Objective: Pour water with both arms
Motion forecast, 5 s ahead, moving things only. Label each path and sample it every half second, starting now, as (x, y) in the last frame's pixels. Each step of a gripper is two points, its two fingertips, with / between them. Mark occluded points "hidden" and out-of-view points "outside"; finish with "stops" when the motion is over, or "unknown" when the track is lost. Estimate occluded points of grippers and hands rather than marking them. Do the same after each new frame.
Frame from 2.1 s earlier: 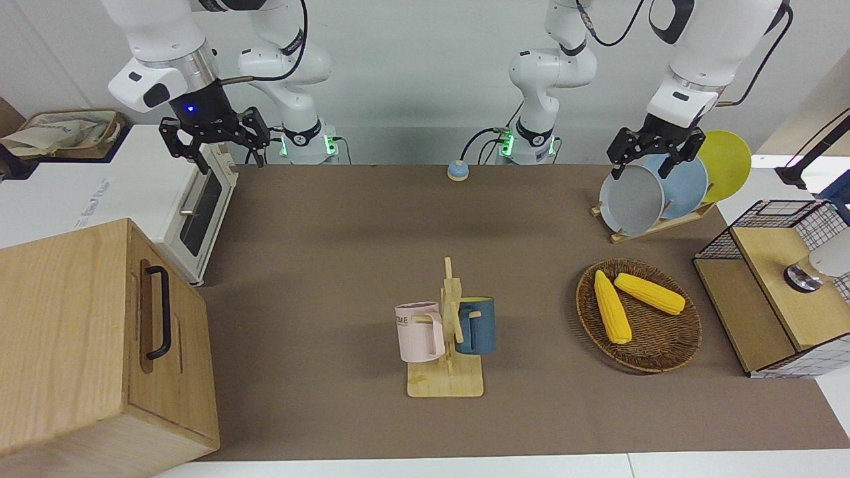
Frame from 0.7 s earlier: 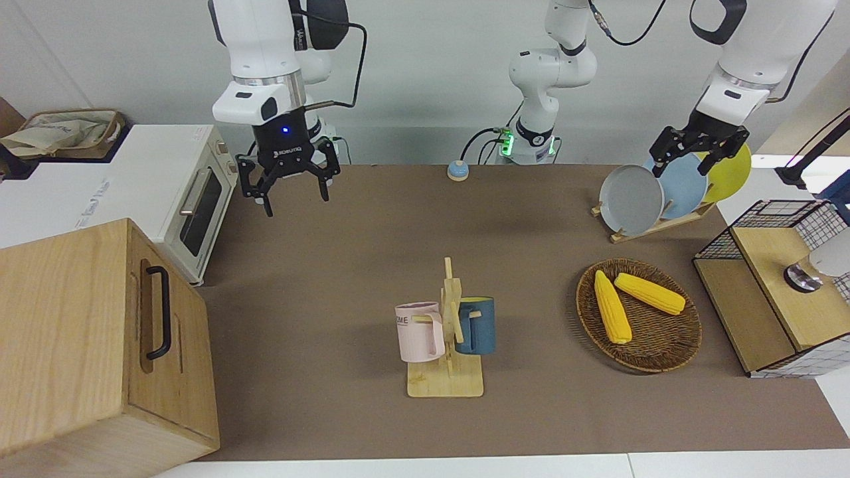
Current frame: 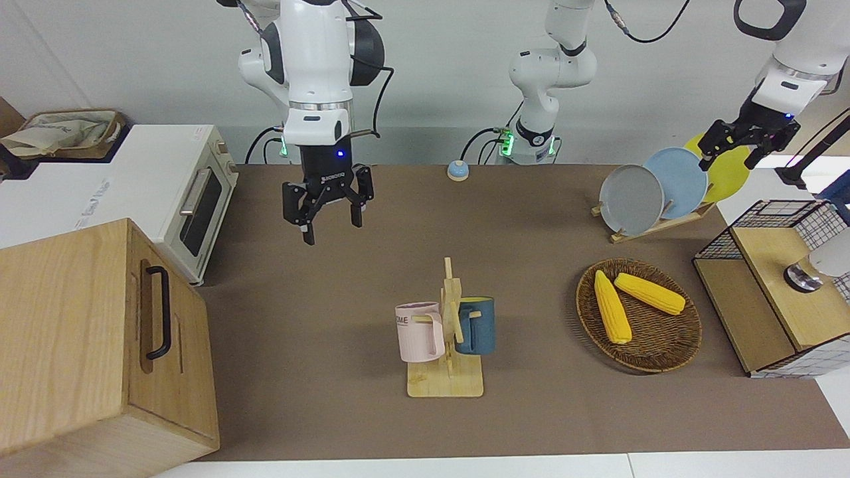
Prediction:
left gripper: (311, 246)/(359, 227) (357, 276)/(393, 254) (371, 289)/(403, 266) (387, 306)/(414, 282) (386, 317)/(414, 293) (391, 331)/(412, 308) (394, 332)/(408, 313) stops
right gripper: (703, 170)/(749, 169) (741, 176)/(786, 182) (760, 179)/(806, 182) (785, 183)/(831, 179) (798, 189)/(846, 185) (814, 231)/(849, 221) (813, 248)/(848, 236) (812, 262)/(846, 250) (814, 263)/(844, 249) (818, 267)/(839, 248) (819, 268)/(839, 248)

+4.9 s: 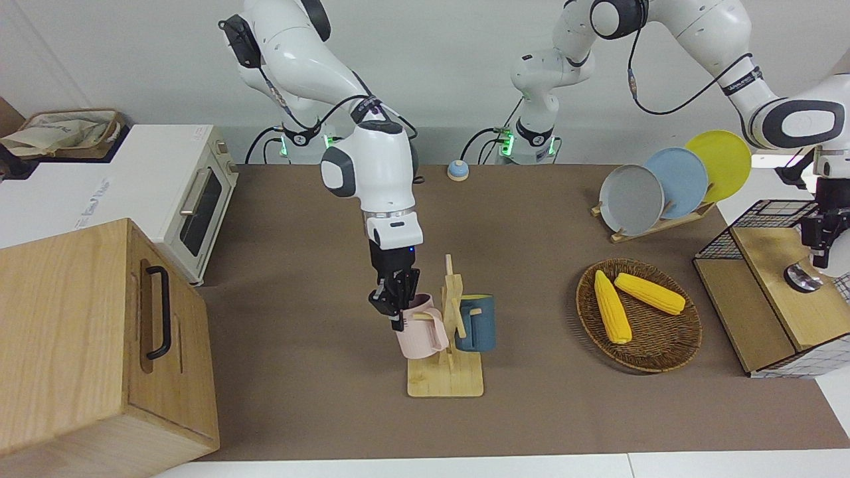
pink mug: (421, 327) (421, 327) (418, 328) (415, 328) (409, 329) (407, 327) (405, 325) (403, 324) (396, 325) (373, 324) (345, 307)
white bottle with silver cap: (834, 258) (834, 258) (838, 259) (840, 259) (845, 256) (847, 250) (848, 244) (847, 238) (845, 225) (842, 210) (829, 195)
left gripper: (398, 331)/(404, 316) (398, 332)/(402, 316) (395, 332)/(400, 317) (392, 332)/(398, 318) (387, 333)/(393, 318) (385, 331)/(391, 317) (383, 329)/(389, 315) (382, 328)/(387, 315) (374, 329)/(380, 316) (351, 327)/(358, 314) (322, 309)/(330, 297)
right gripper: (819, 268)/(839, 248) (819, 268)/(839, 248) (823, 268)/(843, 249) (827, 268)/(846, 249) (833, 265)/(849, 246) (838, 257)/(849, 239) (844, 249)/(849, 231) (845, 242)/(849, 225) (845, 231)/(849, 214) (842, 218)/(849, 201) (823, 207)/(840, 190)

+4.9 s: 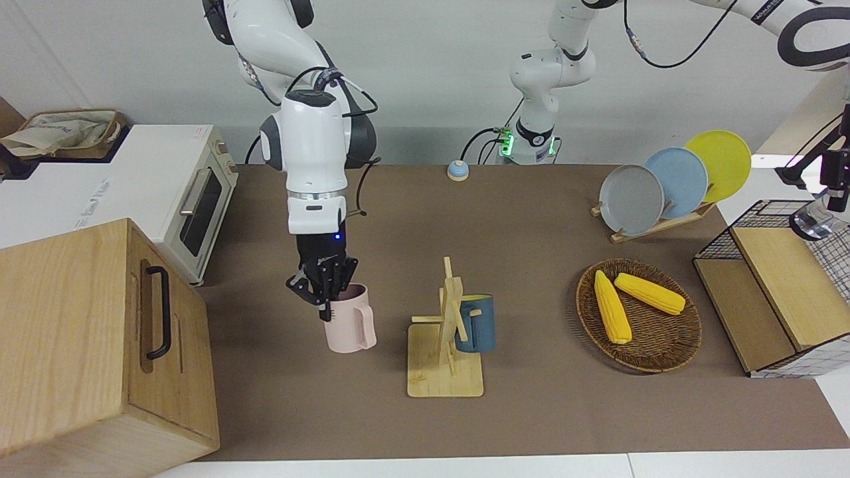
pink mug: (348, 319) (337, 273) (350, 236) (384, 218) (422, 209) (471, 208) (483, 225) (502, 244) (520, 249) (523, 251) (524, 259)
white bottle with silver cap: (838, 200) (805, 181) (764, 167) (725, 164) (692, 157) (650, 151) (639, 151) (633, 152) stops
left gripper: (325, 321)/(333, 309) (314, 275)/(322, 265) (326, 237)/(334, 228) (362, 217)/(370, 211) (400, 208)/(408, 203) (450, 207)/(458, 202) (463, 224)/(471, 220) (483, 242)/(491, 239) (502, 248)/(510, 245) (502, 249)/(515, 246) (497, 255)/(521, 251)
right gripper: (837, 211)/(849, 194) (785, 195)/(814, 181) (735, 183)/(771, 171) (700, 178)/(733, 166) (669, 171)/(702, 160) (630, 163)/(664, 155) (619, 163)/(653, 155) (613, 164)/(648, 156) stops

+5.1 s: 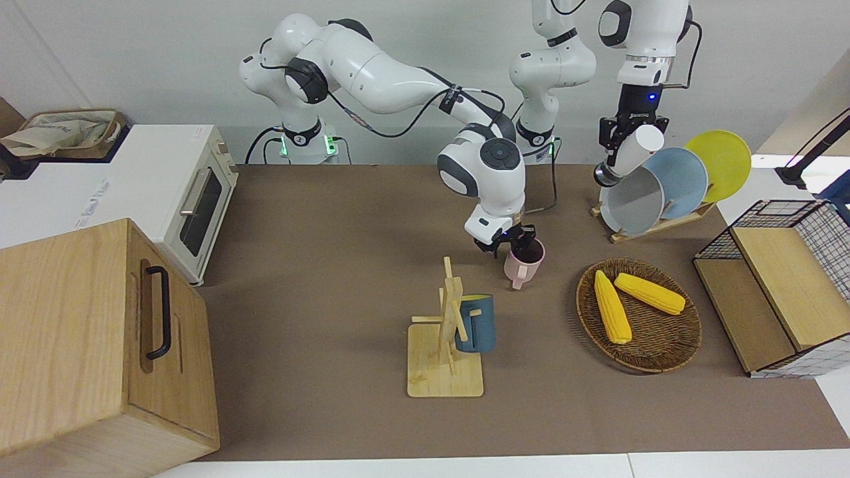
white bottle with silver cap: (630, 154) (618, 157) (608, 159) (602, 161) (586, 167) (567, 173) (549, 179) (542, 192) (538, 204) (535, 212) (533, 214)
left gripper: (495, 256)/(523, 252) (485, 259)/(529, 251) (478, 244)/(521, 238) (450, 241)/(493, 232) (388, 235)/(435, 226) (319, 229)/(369, 220) (250, 223)/(303, 214) (216, 190)/(269, 184) (210, 175)/(264, 170) stops
right gripper: (610, 166)/(644, 158) (597, 168)/(633, 162) (588, 171)/(624, 164) (582, 172)/(616, 167) (567, 176)/(601, 171) (550, 179)/(584, 177) (533, 183)/(567, 182) (526, 195)/(561, 193) (521, 207)/(556, 206) (518, 213)/(553, 212) (515, 214)/(551, 214)

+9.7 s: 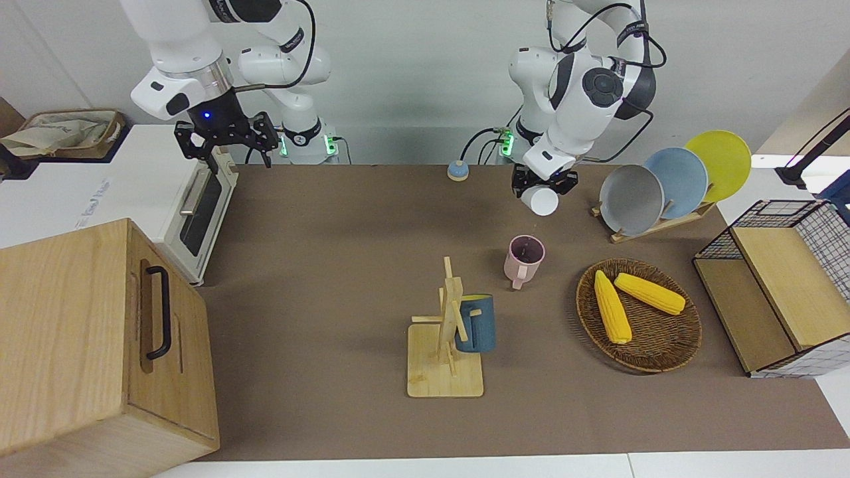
white bottle with silver cap: (539, 199) (540, 198) (553, 198) (597, 200) (659, 196) (730, 194) (785, 199) (823, 209) (836, 223) (834, 234) (832, 244)
right gripper: (522, 199)/(558, 199) (522, 201)/(559, 199) (534, 203)/(571, 200) (577, 208)/(613, 204) (637, 208)/(673, 200) (704, 210)/(740, 198) (760, 215)/(795, 201) (802, 222)/(834, 208) (820, 231)/(847, 217) (819, 242)/(844, 227) (818, 252)/(841, 236)

